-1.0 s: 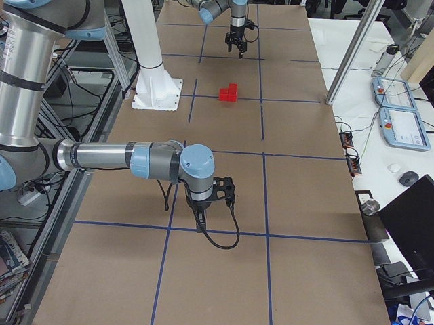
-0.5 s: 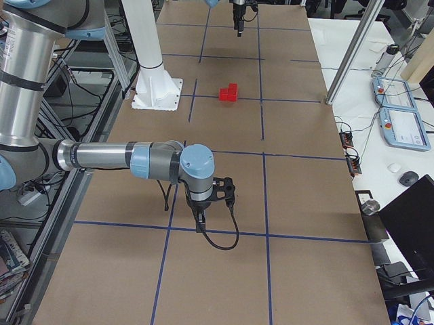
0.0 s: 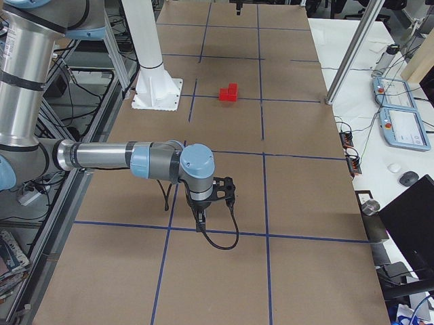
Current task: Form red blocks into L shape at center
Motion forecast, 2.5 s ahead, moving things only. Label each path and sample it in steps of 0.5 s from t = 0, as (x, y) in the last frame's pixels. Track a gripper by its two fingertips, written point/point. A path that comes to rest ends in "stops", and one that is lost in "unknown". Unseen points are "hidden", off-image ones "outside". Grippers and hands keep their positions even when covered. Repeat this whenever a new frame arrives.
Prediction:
robot's left gripper: (239, 13)/(237, 19) outside/(232, 3) outside stops

